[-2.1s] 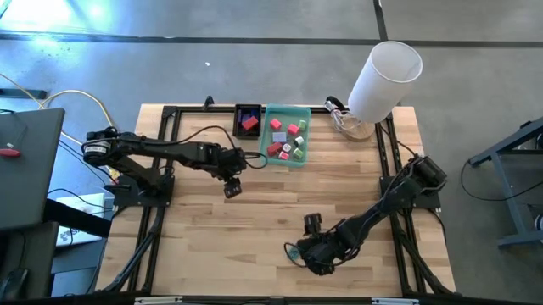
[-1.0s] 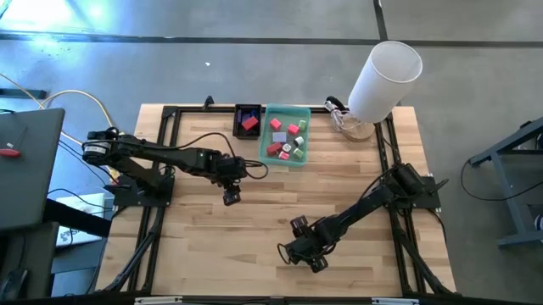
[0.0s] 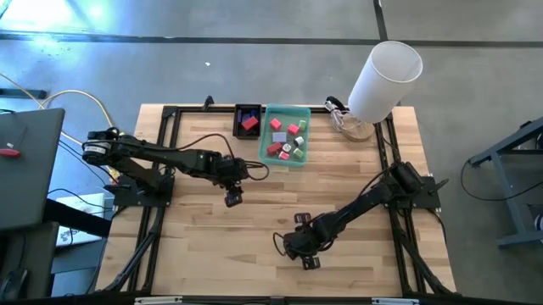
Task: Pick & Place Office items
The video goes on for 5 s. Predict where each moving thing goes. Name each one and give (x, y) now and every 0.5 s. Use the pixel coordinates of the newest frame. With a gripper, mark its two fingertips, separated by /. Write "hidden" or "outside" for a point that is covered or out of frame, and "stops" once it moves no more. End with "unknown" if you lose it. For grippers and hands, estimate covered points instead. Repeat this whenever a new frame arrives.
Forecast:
teal eraser: hidden (290, 218) (290, 213) (290, 211) (287, 206) (285, 203) (283, 201) (283, 199) (283, 198) (273, 180) (246, 134)
robot's left gripper: (240, 181)/(243, 192) (266, 202)/(266, 214) (280, 213)/(280, 225) (283, 205)/(285, 215) (283, 204)/(286, 214) (284, 199)/(286, 210) (284, 200)/(286, 205) (284, 201)/(284, 203) (281, 200)/(282, 202) (276, 189)/(277, 192) (242, 124)/(244, 126)
robot's right gripper: (301, 244)/(299, 236) (297, 229)/(297, 222) (292, 215)/(294, 208) (292, 215)/(294, 209) (289, 206)/(292, 200) (286, 204)/(290, 198) (286, 205)/(289, 199) (285, 211)/(289, 199) (292, 219)/(295, 210) (294, 224)/(297, 215) (296, 227)/(300, 217)

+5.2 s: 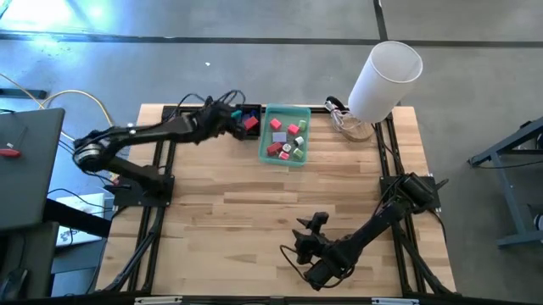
teal eraser: (235, 115) (241, 116) (243, 117) (244, 118) (245, 120) hidden hidden hidden (242, 128) stops
robot's left gripper: (234, 118)/(236, 119) (238, 118)/(241, 119) (239, 117)/(242, 119) (240, 119)/(244, 121) (241, 120)/(244, 122) (243, 122)/(247, 125) (244, 122)/(250, 128) (246, 122)/(252, 130) (217, 117)/(222, 123) (201, 122)/(201, 122) (213, 132)/(213, 132)
robot's right gripper: (294, 228)/(297, 218) (292, 228)/(296, 218) (292, 228)/(296, 218) (294, 230)/(298, 220) (293, 231)/(297, 221) (292, 229)/(297, 219) (291, 222)/(295, 213) (290, 210)/(294, 201) (321, 165)/(324, 161) (348, 155)/(348, 155) (333, 181)/(333, 181)

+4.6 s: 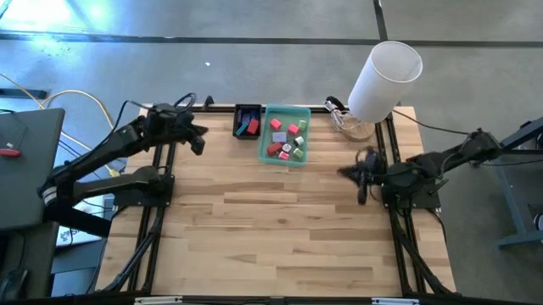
robot's left gripper: (207, 128)/(207, 128) (209, 131)/(209, 131) (205, 152)/(205, 152) (214, 166)/(214, 166) (217, 171)/(217, 171) stops
robot's right gripper: (337, 169)/(337, 169) (335, 181)/(335, 181) (338, 173)/(338, 173) stops

